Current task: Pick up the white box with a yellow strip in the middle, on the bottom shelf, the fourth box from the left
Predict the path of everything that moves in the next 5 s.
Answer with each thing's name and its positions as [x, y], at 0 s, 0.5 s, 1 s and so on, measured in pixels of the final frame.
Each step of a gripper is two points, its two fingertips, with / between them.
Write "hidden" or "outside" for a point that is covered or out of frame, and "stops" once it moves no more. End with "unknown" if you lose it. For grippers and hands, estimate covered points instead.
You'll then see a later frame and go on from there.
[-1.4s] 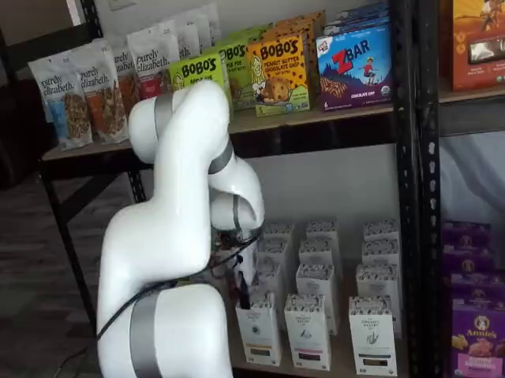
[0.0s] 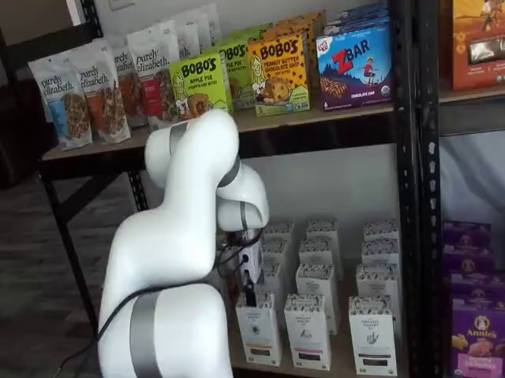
white box with yellow strip: [259, 329] [259, 329] [259, 329] [259, 329] [259, 329] [259, 329] [259, 329] [259, 330] [258, 332] [253, 335] [248, 335]
gripper: [252, 297]/[259, 276] [256, 302]/[262, 282] [256, 306]/[263, 286] [258, 311]/[264, 290] [258, 313]/[264, 292] [259, 313]/[264, 296] [258, 314]/[263, 298] [258, 313]/[262, 302] [257, 314]/[261, 303] [251, 317]/[255, 305] [245, 316]/[249, 303]

